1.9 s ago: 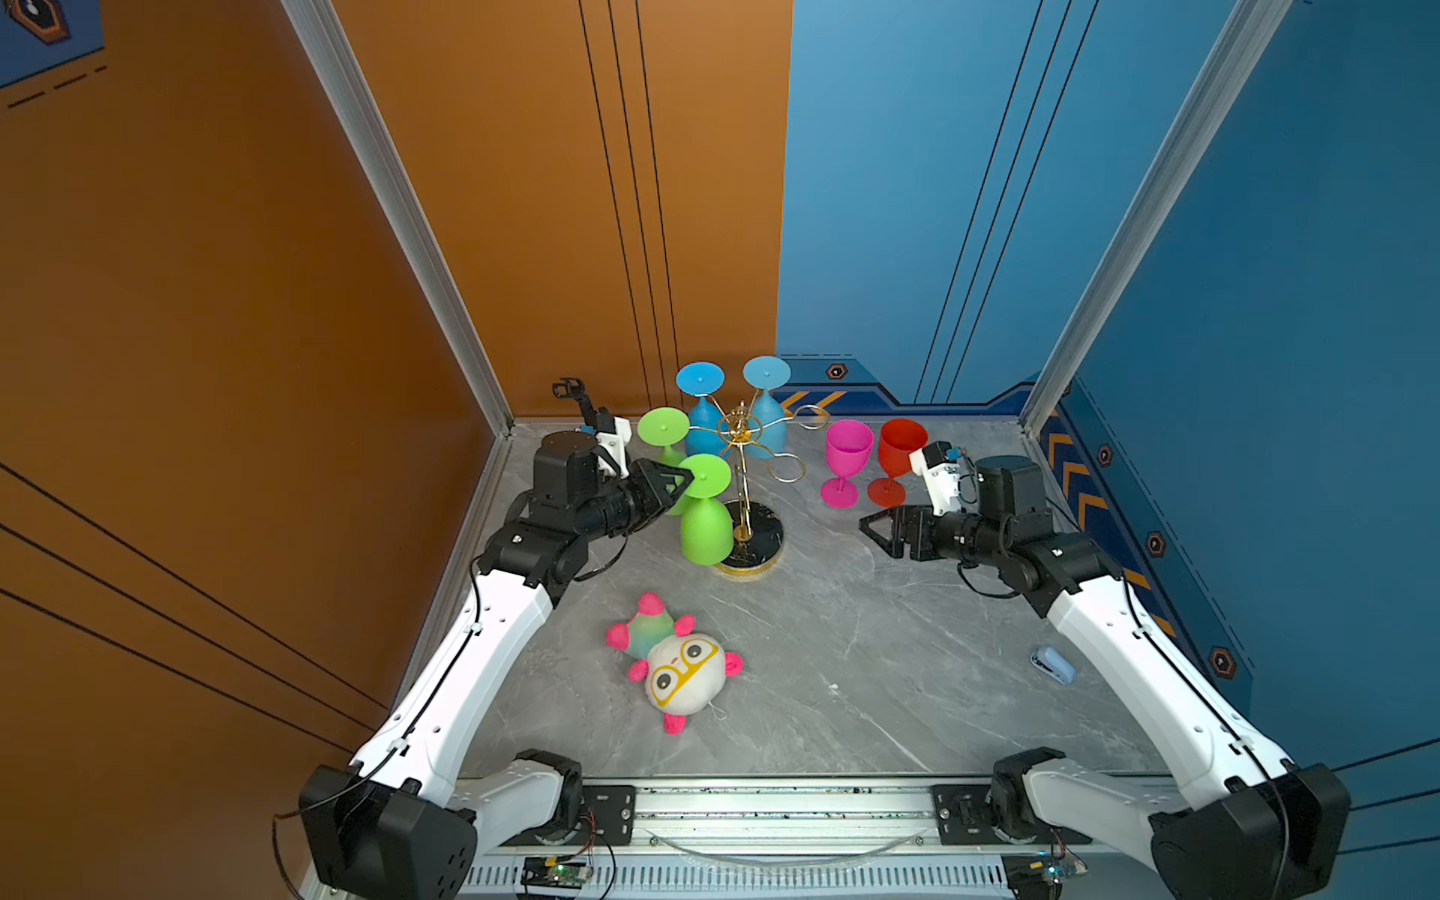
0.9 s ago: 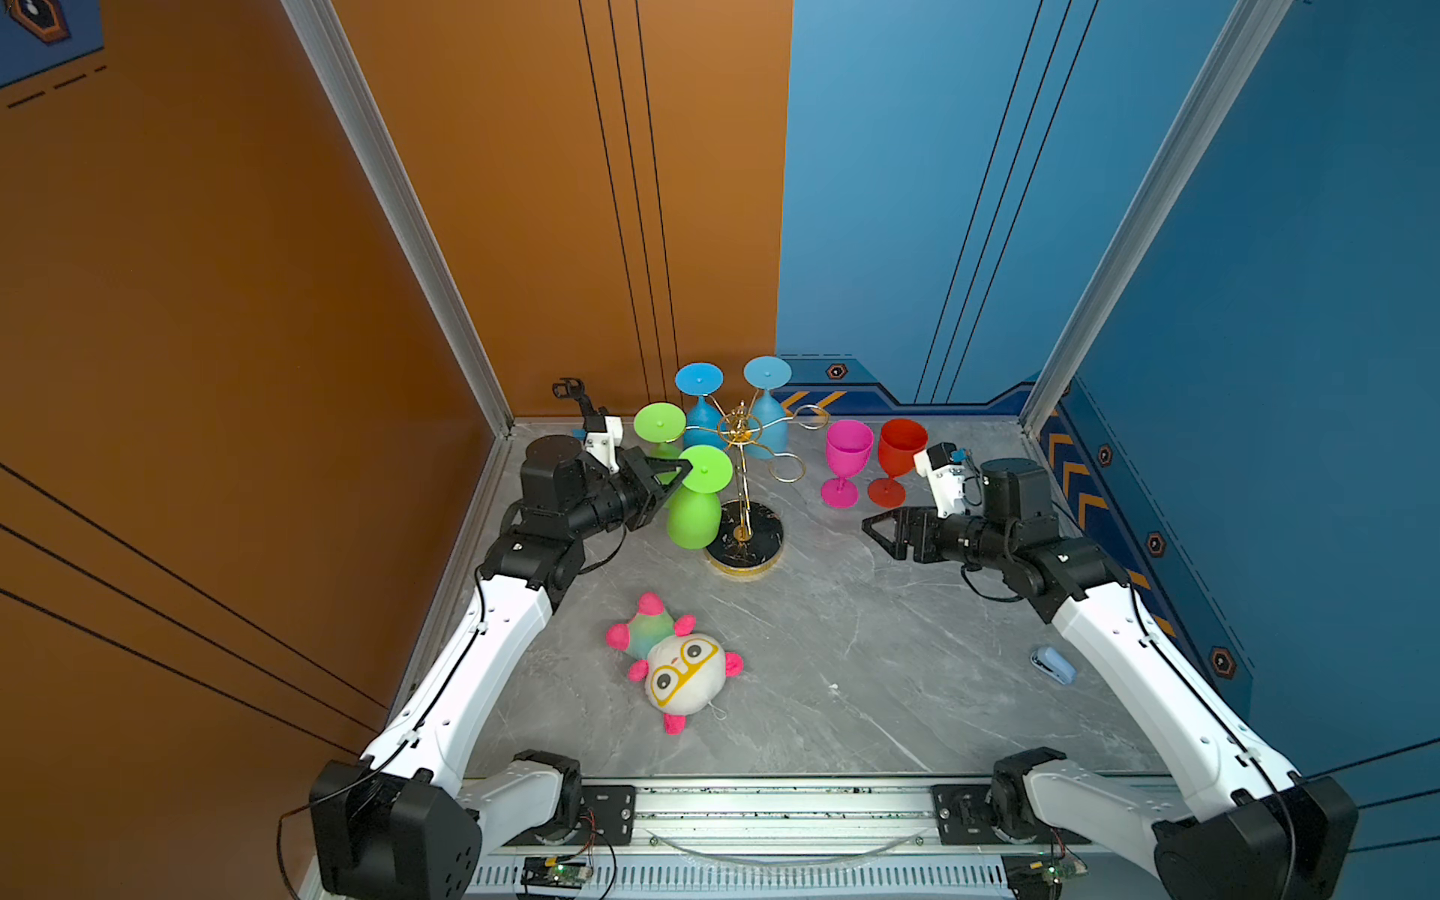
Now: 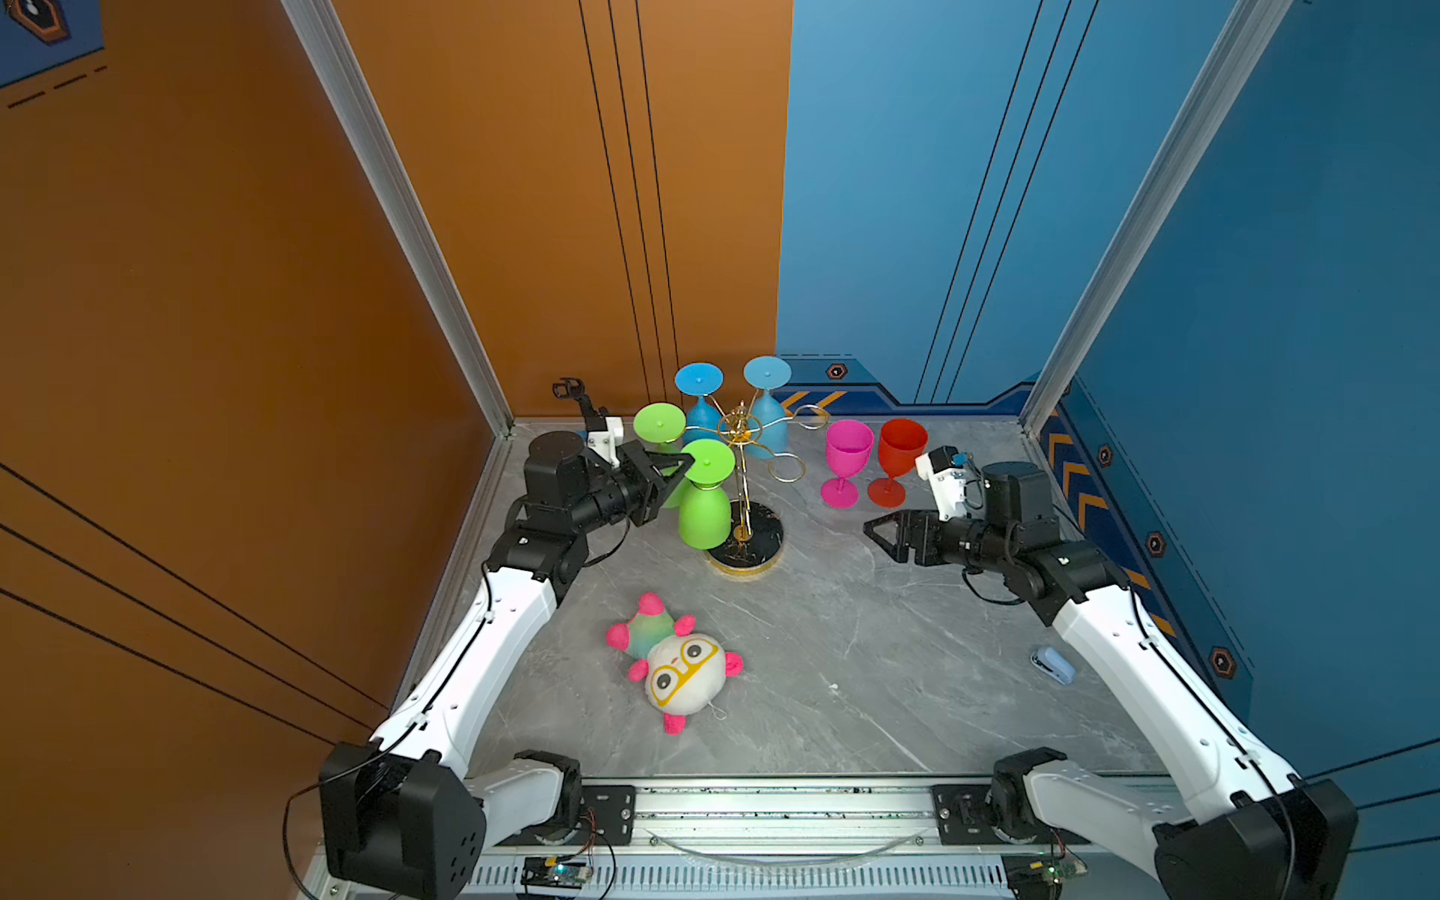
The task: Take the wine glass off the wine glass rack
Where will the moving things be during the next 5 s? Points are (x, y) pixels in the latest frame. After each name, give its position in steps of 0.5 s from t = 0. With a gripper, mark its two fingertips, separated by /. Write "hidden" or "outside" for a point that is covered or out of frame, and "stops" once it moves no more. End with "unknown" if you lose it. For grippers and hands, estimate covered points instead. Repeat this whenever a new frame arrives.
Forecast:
green wine glass: (704, 497) (709, 490) (703, 490) (687, 490) (677, 523) (720, 570) (770, 588) (792, 589) (785, 602) (786, 588) (790, 582)
robot's left gripper: (690, 460)/(691, 458) (695, 451)/(695, 449) (691, 450)/(692, 448) (674, 450)/(674, 448) (659, 487)/(659, 485) (712, 542)/(713, 541) (790, 596)/(791, 598) (809, 655)/(810, 658) (772, 671)/(772, 674) (762, 650)/(761, 652) (761, 640)/(759, 641)
robot's right gripper: (866, 527)/(899, 527) (867, 528)/(899, 527) (865, 529)/(897, 529) (866, 530)/(898, 529) (866, 529)/(897, 529) (876, 534)/(910, 539) (893, 543)/(932, 553) (871, 541)/(911, 546) (836, 527)/(870, 530) (812, 544)/(836, 544) (814, 550)/(825, 551)

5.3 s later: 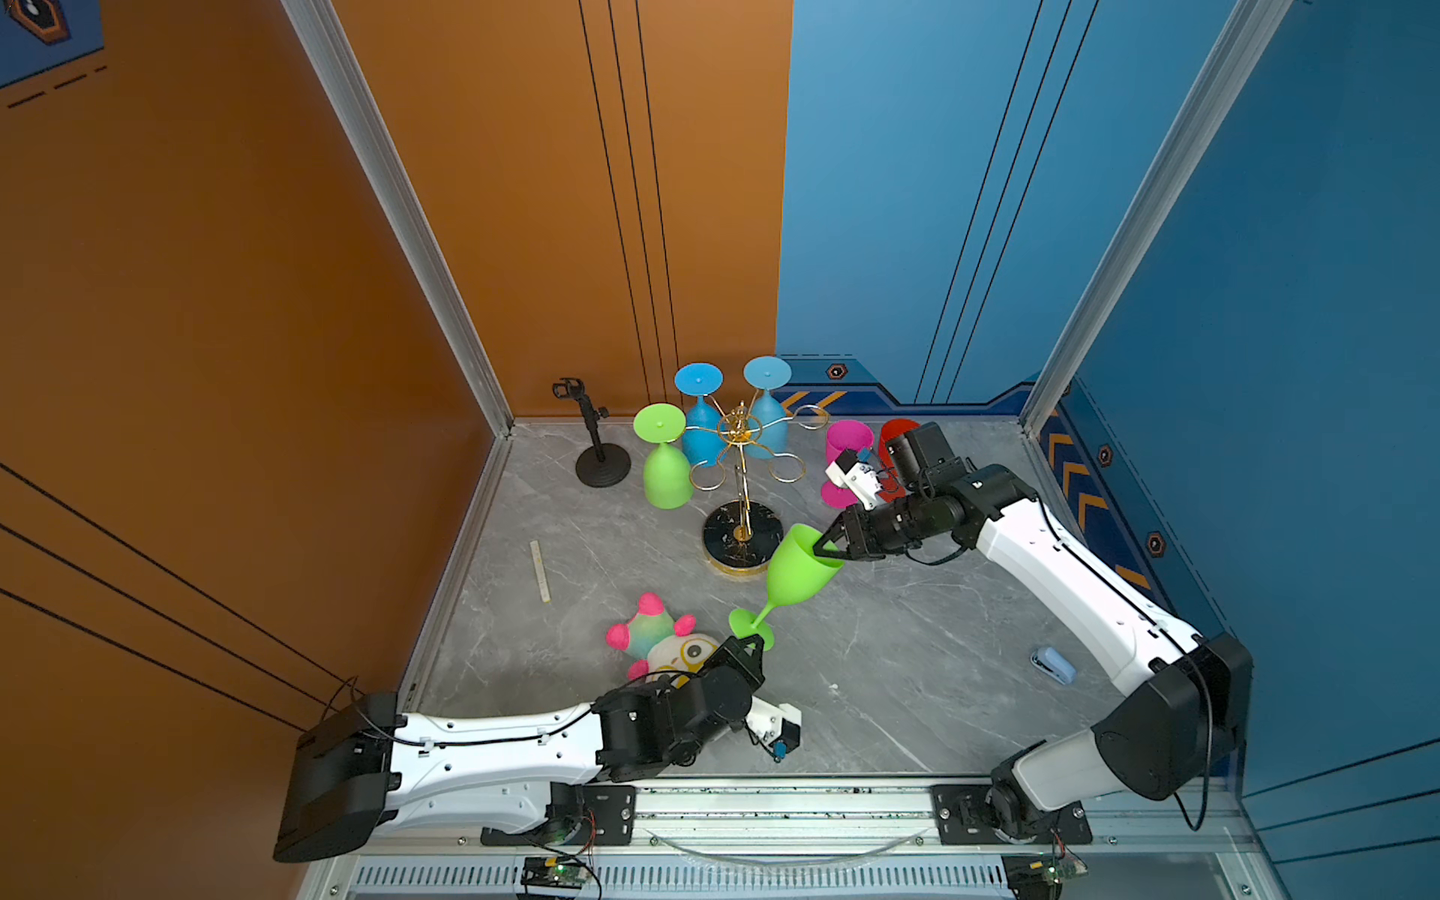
green wine glass: (792, 578) (791, 577) (801, 570) (827, 548) (853, 517) (850, 506) stops
robot's left gripper: (760, 639)/(758, 640) (757, 639)/(755, 640) (764, 633)/(751, 644) (763, 579)/(767, 623) (661, 533)/(714, 575) (586, 534)/(649, 553) (559, 534)/(625, 543) (560, 537)/(626, 545) (563, 537)/(628, 545) (567, 521)/(630, 524) (583, 482)/(631, 470)
robot's right gripper: (815, 551)/(821, 551) (817, 552)/(818, 552) (821, 550)/(822, 550) (867, 521)/(868, 521) (883, 494)/(884, 494) (877, 480)/(878, 480) (874, 481)/(876, 481) (872, 479)/(874, 479) (866, 476)/(873, 475) (855, 468)/(889, 464) (860, 495)/(915, 487)

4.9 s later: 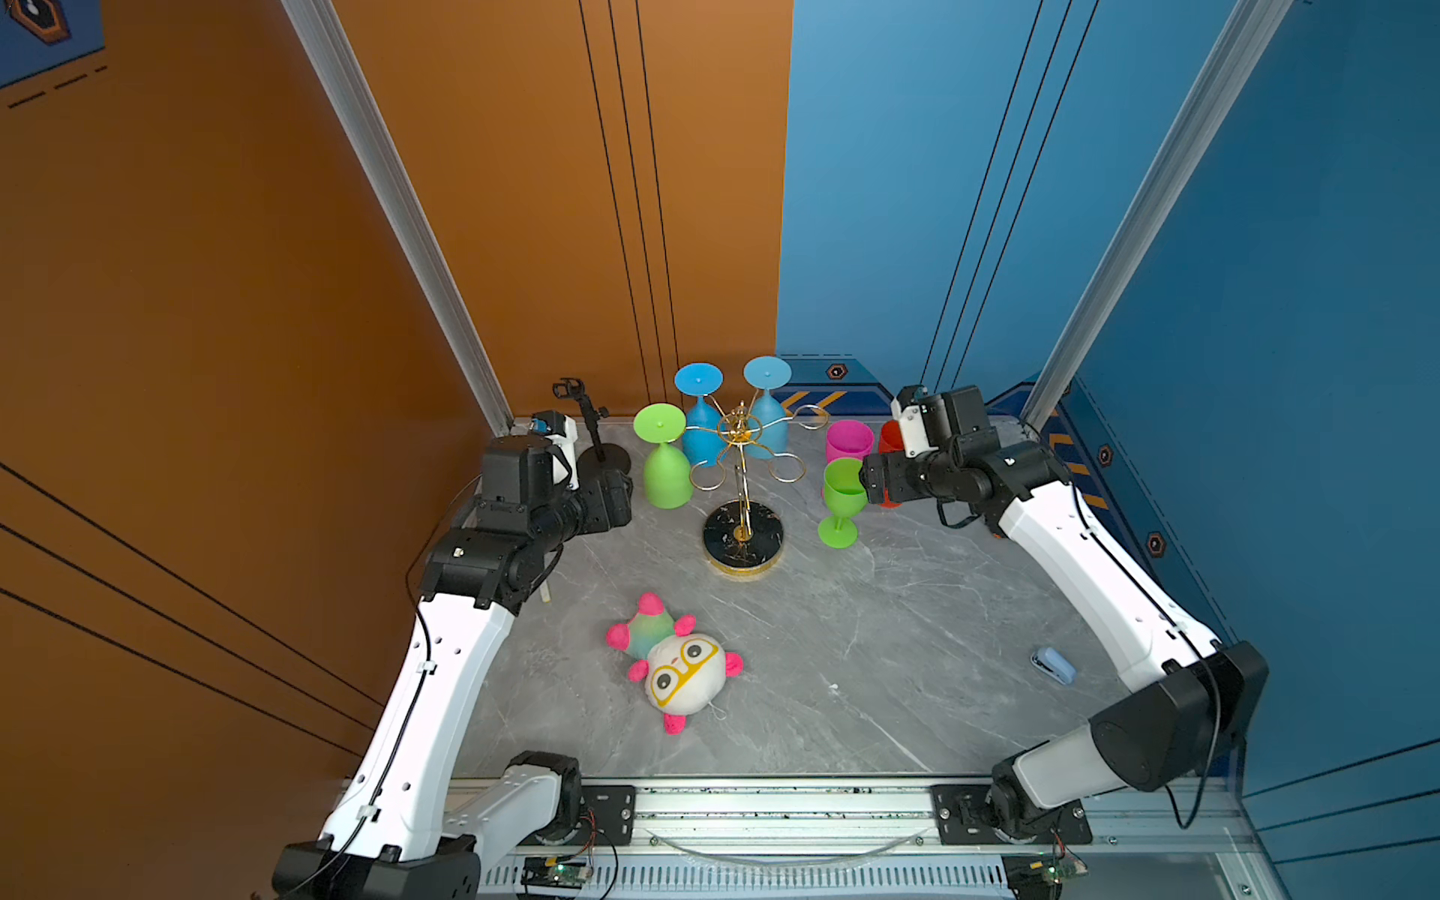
green wine glass: (664, 459) (664, 459) (664, 459) (661, 458) (655, 454) (660, 450) (672, 451) (682, 447) (684, 441) (673, 434) (620, 448)
robot's left gripper: (575, 491)/(630, 483) (606, 453)/(637, 435) (632, 432)/(647, 418) (642, 424)/(648, 418) (644, 413)/(645, 411) (649, 408)/(650, 407) (657, 412)/(657, 410) (668, 405)/(669, 403) (672, 396)/(672, 395) (658, 392)/(659, 390) (602, 394)/(602, 392)
robot's right gripper: (862, 476)/(920, 468) (859, 526)/(908, 514) (860, 542)/(907, 530) stops

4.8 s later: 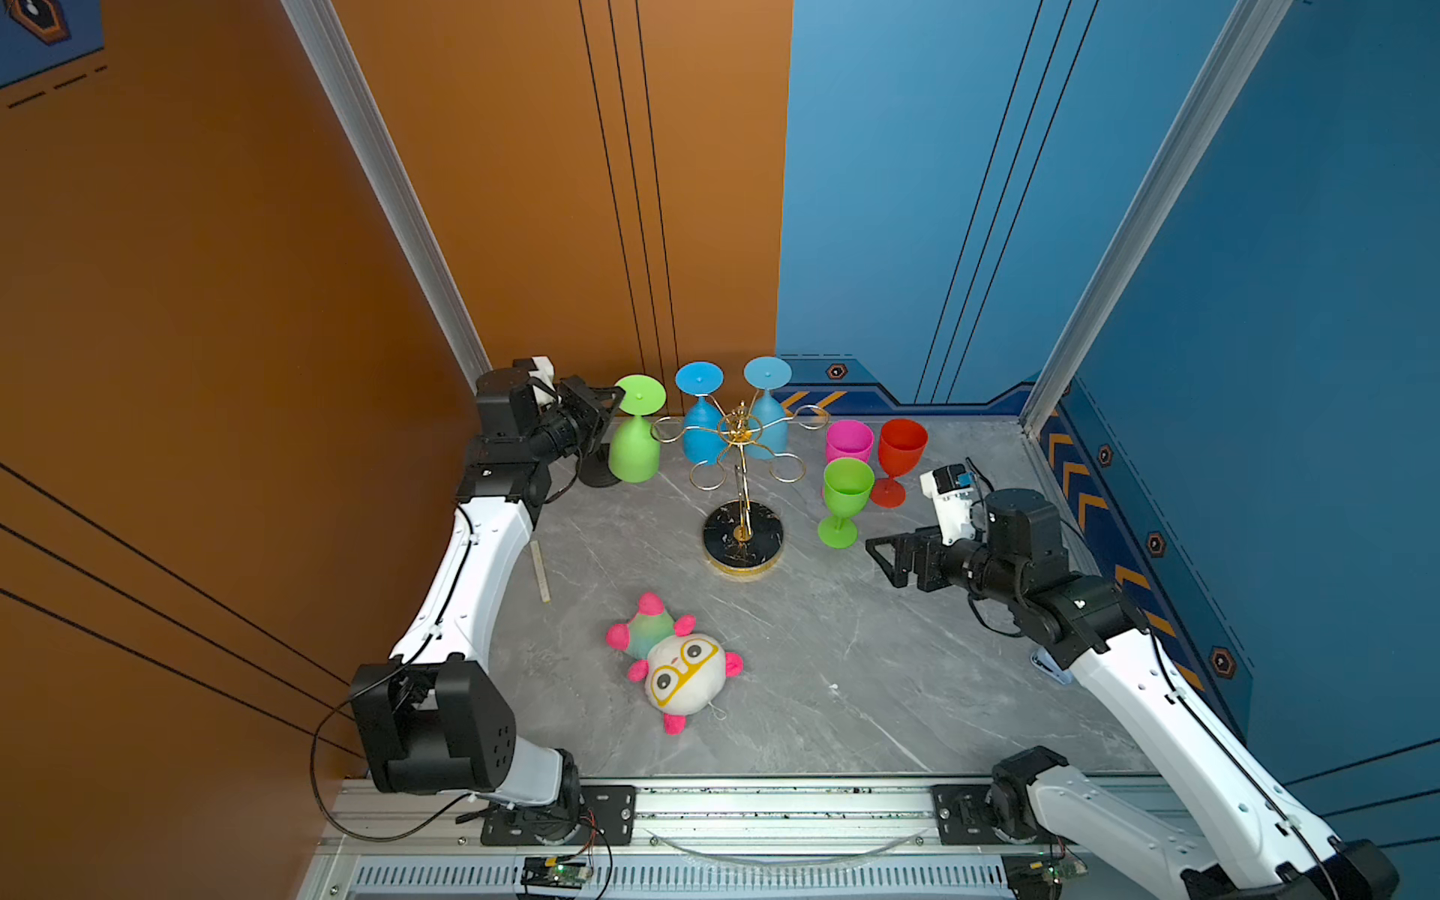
green wine glass: (637, 432) (588, 479) (590, 529) (685, 573) (754, 595) (792, 600) (797, 594) (799, 590) (801, 586) (800, 582) (814, 568)
robot's left gripper: (620, 391)/(621, 390) (582, 436)/(583, 434) (609, 506)/(610, 506) (713, 584)/(714, 586) (795, 648)/(796, 651) (785, 683)/(785, 686) (778, 665)/(777, 667) (775, 653)/(774, 654) (772, 649)/(770, 650) (770, 647)/(767, 650) (777, 641)/(760, 656)
robot's right gripper: (868, 544)/(915, 535) (869, 544)/(914, 536) (860, 546)/(906, 544) (858, 548)/(905, 550) (858, 546)/(906, 550) (852, 528)/(892, 531) (831, 540)/(860, 542) (821, 552)/(841, 554) (825, 554)/(832, 555) (827, 556)/(829, 557) (836, 546)/(837, 546)

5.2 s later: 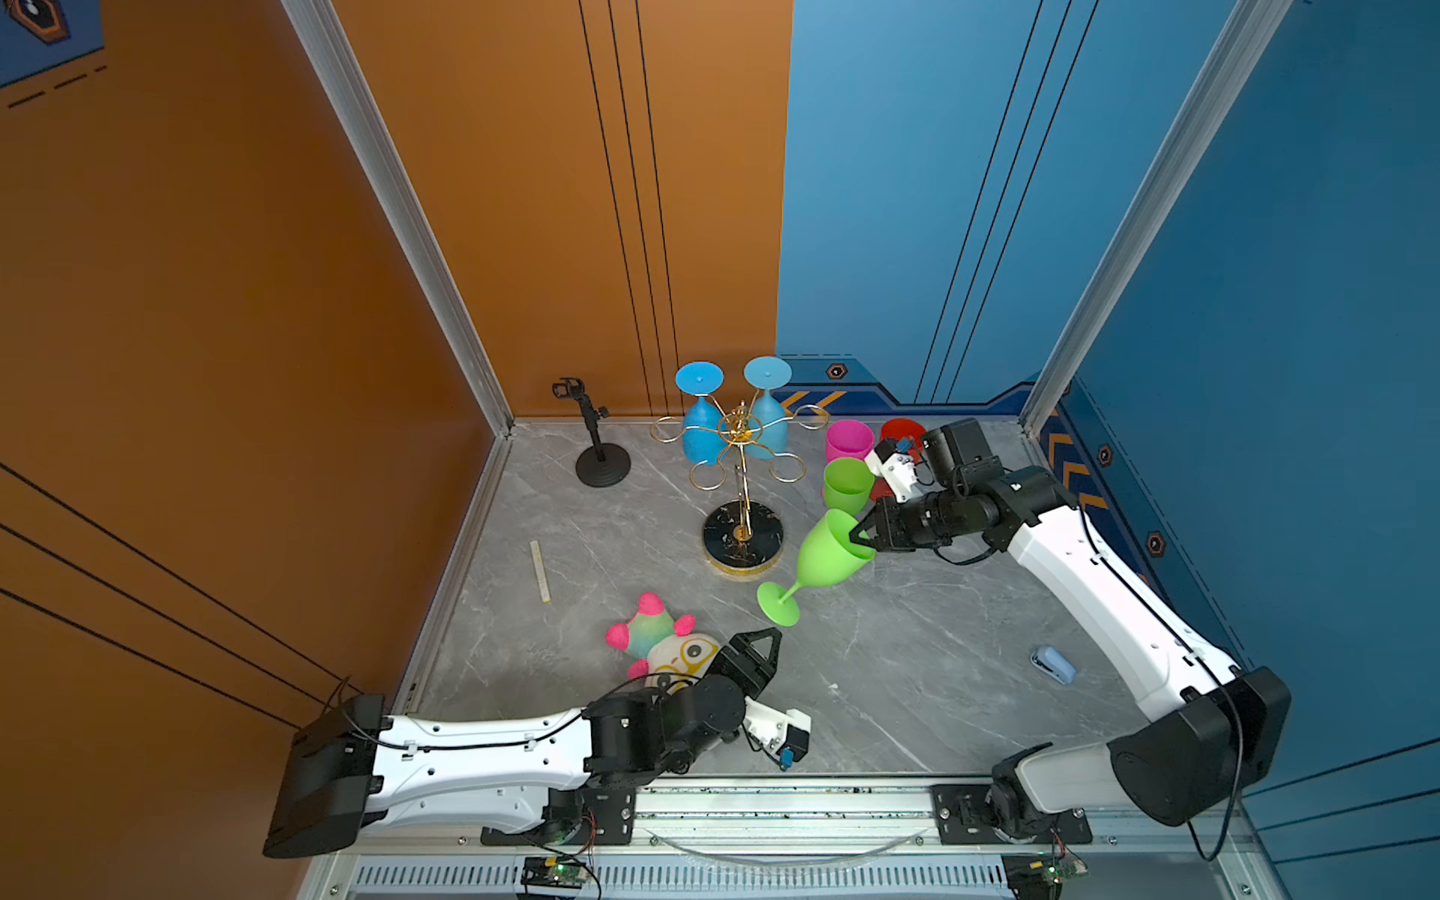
green wine glass: (824, 560) (870, 544) (898, 526) (906, 511) (896, 503) stops
robot's left gripper: (777, 632)/(759, 658) (744, 570)/(767, 618) (649, 536)/(704, 571) (615, 545)/(676, 571) (600, 544)/(665, 564) stops
robot's right gripper: (853, 537)/(854, 537) (902, 524)/(903, 524) (941, 505)/(942, 505) (935, 489)/(937, 489) (926, 475)/(927, 475) (922, 476)/(923, 476) (920, 476)/(924, 477) (913, 474)/(934, 474) (894, 438)/(937, 440) (863, 407)/(894, 415) (843, 398)/(868, 409)

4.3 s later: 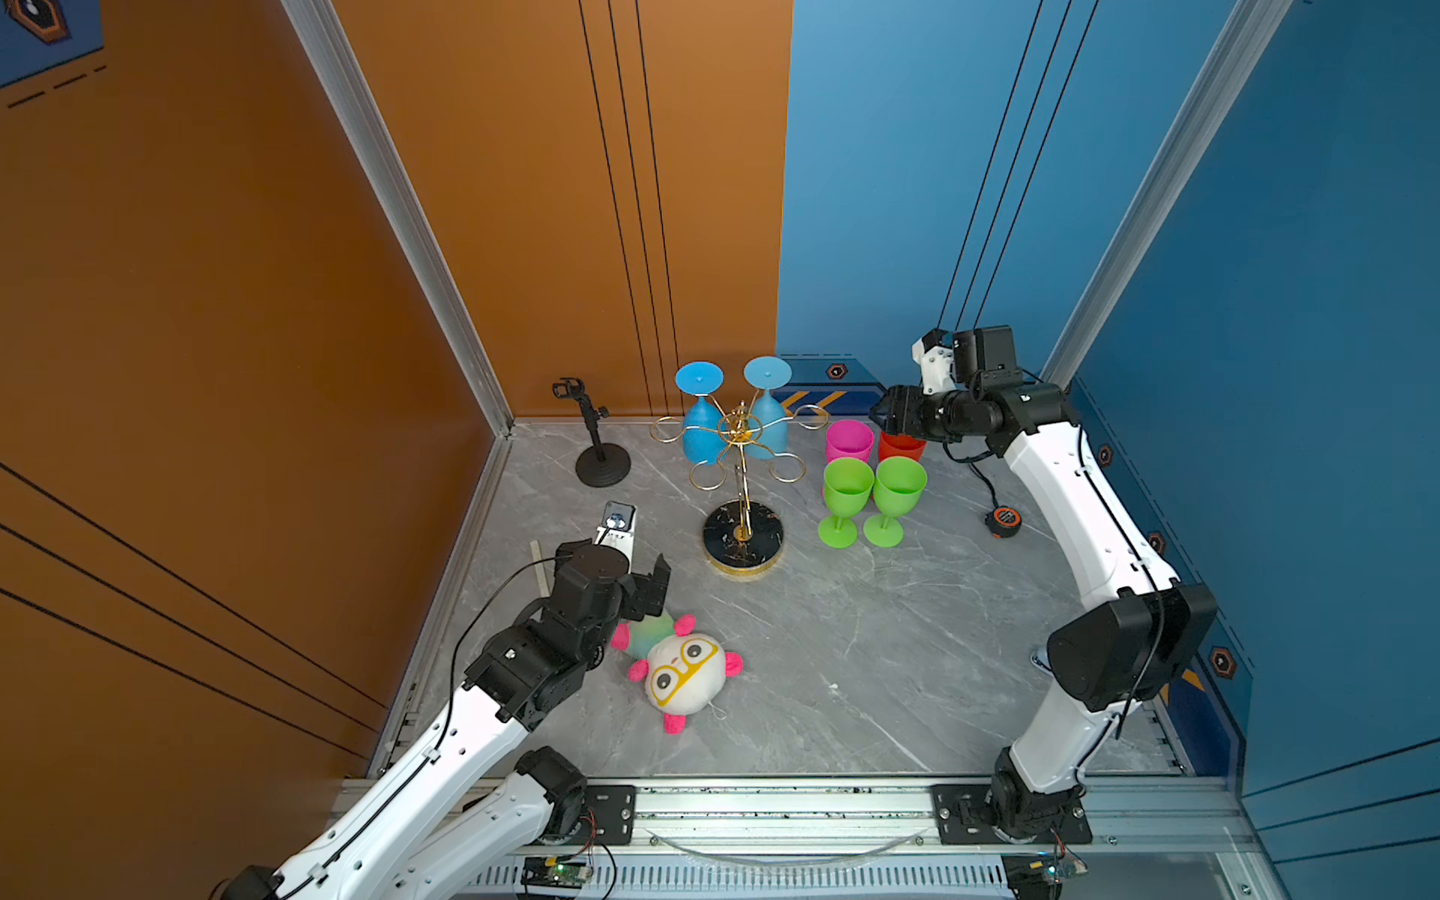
light blue wine glass: (767, 409) (767, 409) (767, 409) (767, 409) (767, 409) (767, 409) (770, 397) (771, 392) (770, 399) (782, 403) (833, 396)
robot's right gripper: (871, 413)/(906, 419) (849, 406)/(875, 416) (830, 383)/(850, 397) (803, 369)/(819, 384) (788, 369)/(800, 383) (781, 373)/(787, 380) (783, 371)/(784, 373) (778, 368)/(779, 369) (776, 375)/(777, 375) (786, 381)/(786, 382) (830, 372)/(831, 372)

